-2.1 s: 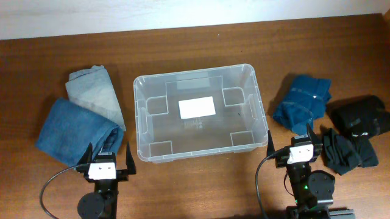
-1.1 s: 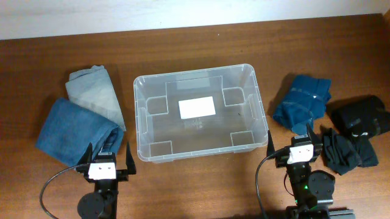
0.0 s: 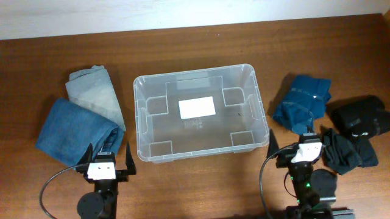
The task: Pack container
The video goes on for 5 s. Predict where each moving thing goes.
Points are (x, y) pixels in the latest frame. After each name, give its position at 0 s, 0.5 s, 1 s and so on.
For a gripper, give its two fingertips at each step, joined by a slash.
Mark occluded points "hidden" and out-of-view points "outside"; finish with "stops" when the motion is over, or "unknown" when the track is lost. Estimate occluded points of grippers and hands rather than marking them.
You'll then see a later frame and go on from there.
rolled blue garment: (303, 104) (303, 104) (303, 104) (300, 103) (297, 101) (291, 94) (234, 86) (173, 112) (172, 119) stops
robot's left gripper: (93, 144)/(127, 143) (83, 128)/(120, 128) (90, 117)/(125, 117) (91, 117)/(126, 117) (91, 115)/(125, 115) (89, 116)/(124, 116) (67, 128)/(102, 121) stops
robot's right gripper: (272, 130)/(304, 127) (281, 98)/(315, 99) (306, 99)/(331, 110) (298, 94)/(314, 107) (300, 97)/(304, 101) (311, 80)/(315, 82) (230, 80)/(235, 80) (167, 111)/(173, 111) (160, 116)/(184, 115) (246, 68)/(276, 74) (365, 96)/(383, 121)

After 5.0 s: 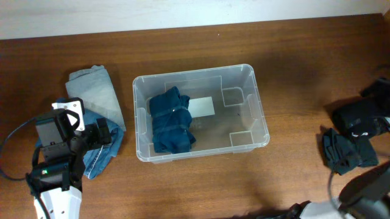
rolled black garment: (361, 117) (361, 117) (356, 114) (348, 107) (321, 84) (314, 74) (316, 74) (317, 74) (314, 73) (311, 72) (311, 46)
robot's right gripper: (365, 96)/(383, 121) (358, 115)/(370, 139) (356, 114)/(361, 126) (352, 105)/(354, 114) (293, 59)/(301, 60) (293, 59)/(314, 62) (324, 79)/(337, 98) (324, 71)/(333, 88) (315, 71)/(321, 84) (315, 77)/(315, 78) (315, 53)/(315, 53)

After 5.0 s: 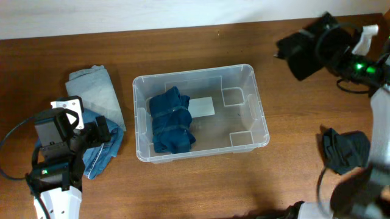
rolled black garment: (311, 46) (244, 85) (225, 109) (232, 113) stops
small charcoal garment bundle: (349, 150) (349, 150) (349, 150) (349, 150) (349, 150) (349, 150) (349, 150) (348, 150) (346, 145) (343, 135) (319, 119)
clear plastic bin: (200, 113) (200, 113) (204, 113) (207, 113) stops
robot's right gripper: (315, 53)/(315, 53) (234, 95)/(235, 95) (226, 113)/(229, 112) (226, 100)/(252, 91) (247, 82)/(274, 78) (343, 92)/(365, 114) (351, 146)/(355, 175) (350, 147)/(352, 173) (344, 143)/(347, 154) (343, 145)/(343, 145) (332, 116)/(332, 116)

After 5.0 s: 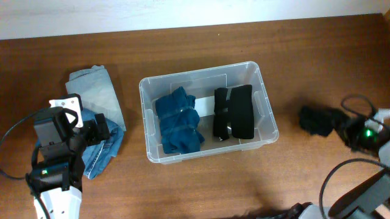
small charcoal garment bundle: (324, 121) (247, 90) (215, 100) (212, 109) (212, 112) stops
folded dark blue jeans: (80, 137) (80, 137) (80, 137) (80, 137) (80, 137) (80, 137) (80, 137) (80, 137) (81, 133) (83, 131) (77, 127)
robot's left gripper: (66, 124)/(101, 117) (66, 124)/(101, 117) (66, 124)/(101, 117) (66, 124)/(101, 117) (66, 124)/(101, 117) (66, 124)/(101, 117) (62, 138)/(96, 127) (46, 176)/(63, 147) (67, 169)/(79, 144) (73, 150)/(76, 143) (73, 144)/(74, 141)
robot's right gripper: (332, 120)/(332, 120) (278, 71)/(278, 71) (213, 101)/(213, 101) (205, 108)/(226, 100) (211, 103)/(215, 101) (211, 123)/(215, 121) (208, 89)/(232, 72) (224, 93)/(249, 81) stops

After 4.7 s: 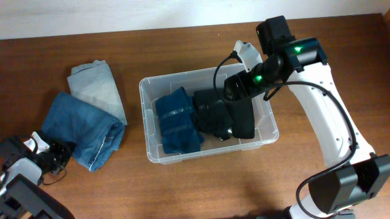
folded dark blue jeans: (83, 131) (72, 124) (132, 91) (196, 80) (232, 107) (224, 111) stops
robot's left gripper: (74, 147)/(76, 144) (65, 130)/(67, 127) (102, 86)/(105, 85) (201, 85)/(204, 86) (225, 105)/(228, 105) (193, 109)/(221, 106) (84, 93)/(110, 75) (66, 112)/(85, 96) (78, 109)/(95, 97) (93, 106)/(95, 105) (88, 96)/(91, 94)
robot's right gripper: (225, 94)/(249, 82) (231, 86)/(259, 74) (302, 65)/(337, 71) (314, 66)/(348, 75) stops

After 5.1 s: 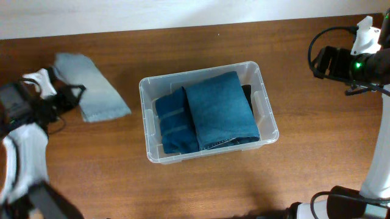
folded light blue jeans: (91, 88) (147, 88) (184, 92) (189, 100) (184, 108) (180, 111) (177, 114) stops
robot's left gripper: (81, 87)/(83, 86) (123, 74)/(126, 74) (182, 93)/(186, 93) (174, 107)/(178, 106) (169, 116)/(173, 114) (168, 115)/(172, 114) (150, 118)/(167, 113) (155, 74)/(156, 74) (172, 90)/(172, 90) (146, 84)/(168, 81) (78, 111)/(109, 96)
robot's right gripper: (312, 66)/(345, 75) (312, 66)/(345, 75) (312, 66)/(345, 75) (312, 66)/(345, 75) (311, 66)/(345, 75) (311, 66)/(345, 75) (311, 66)/(345, 75) (311, 66)/(345, 75) (311, 66)/(345, 75) (311, 66)/(344, 75) (293, 93)/(324, 100)

